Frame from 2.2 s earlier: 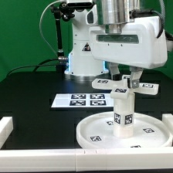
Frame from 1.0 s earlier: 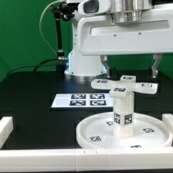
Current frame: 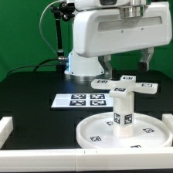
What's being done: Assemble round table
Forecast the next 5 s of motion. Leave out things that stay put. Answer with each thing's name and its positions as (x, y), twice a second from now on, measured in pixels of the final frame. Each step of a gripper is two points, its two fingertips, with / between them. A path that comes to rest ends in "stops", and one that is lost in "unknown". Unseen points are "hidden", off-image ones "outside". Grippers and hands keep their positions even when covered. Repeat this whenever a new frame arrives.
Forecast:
white cross-shaped table base: (124, 86) (124, 86) (124, 86) (124, 86) (124, 86) (124, 86) (124, 87) (123, 87) (121, 87) (120, 87) (120, 87)
white cylindrical table leg: (124, 115) (124, 115) (124, 115) (124, 115) (124, 115) (124, 115) (124, 115) (123, 115) (121, 115) (120, 115) (120, 115)
white round tabletop: (125, 134) (125, 134) (125, 134) (125, 134) (125, 134) (125, 134) (125, 134) (124, 133) (122, 133) (121, 133) (121, 133)
gripper: (114, 78)/(141, 72) (116, 78)/(135, 71) (123, 78)/(128, 72) (127, 79)/(120, 73) (134, 81)/(113, 76) (131, 85)/(113, 78) (132, 87)/(114, 80) (130, 92)/(113, 84) (128, 93)/(112, 84) (125, 91)/(114, 86) (122, 92)/(114, 86)

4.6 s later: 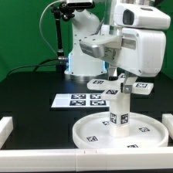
white cross-shaped table base: (120, 87) (120, 87) (119, 87) (120, 87) (121, 87) (123, 87) (124, 87) (125, 87) (126, 87) stops
white cylindrical table leg: (120, 115) (120, 115) (120, 115) (120, 115) (121, 115) (122, 115) (124, 115) stops
white round tabletop: (121, 133) (121, 133) (121, 133) (121, 134) (122, 134) (123, 134) (125, 134) stops
gripper: (125, 91)/(114, 86) (121, 91)/(115, 86) (117, 90)/(121, 86) (114, 90)/(126, 87) (111, 89)/(130, 88) (113, 88)/(135, 88) (114, 88)/(135, 90) (118, 87)/(133, 91) (122, 87)/(130, 92) (125, 87)/(127, 92) (129, 78)/(134, 85)

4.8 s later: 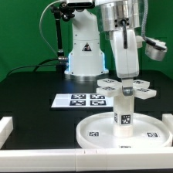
gripper: (126, 85)/(129, 93) (129, 78)/(136, 85) (125, 77)/(149, 80) (122, 78)/(152, 78) (118, 79)/(152, 75) (118, 80)/(149, 74) (121, 82)/(139, 75) (127, 84)/(129, 76) (131, 86)/(123, 78) (129, 88)/(122, 80) (127, 92)/(120, 83)

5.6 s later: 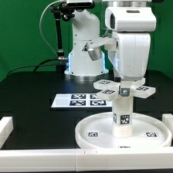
white cross-shaped table base: (124, 89) (122, 89) (120, 89) (120, 88) (122, 89) (123, 89) stops
gripper: (124, 94)/(119, 86) (123, 93)/(120, 87) (117, 93)/(123, 87) (112, 92)/(127, 88) (111, 91)/(131, 89) (113, 90)/(135, 90) (115, 89)/(135, 91) (119, 88)/(129, 92) (121, 88)/(128, 93) (124, 73)/(136, 78) (119, 74)/(142, 77)

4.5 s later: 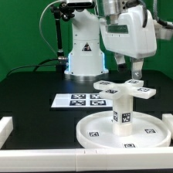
gripper: (124, 73)/(136, 78) (119, 74)/(142, 77) (113, 76)/(143, 75) (112, 77)/(144, 74) (114, 77)/(142, 73) (118, 78)/(134, 73) (120, 79)/(127, 74) (123, 79)/(121, 74) (123, 85)/(119, 78) (123, 88)/(119, 80) (127, 89)/(123, 81)

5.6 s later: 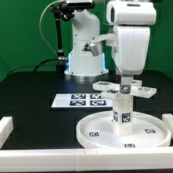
gripper: (126, 92)/(121, 84) (126, 90)/(121, 82) (125, 89)/(120, 81) (125, 94)/(119, 86) (123, 97)/(119, 88) (122, 96)/(119, 89) (117, 95)/(125, 90) (114, 94)/(128, 90) (114, 93)/(134, 91) (114, 92)/(136, 92) (115, 91)/(135, 94)

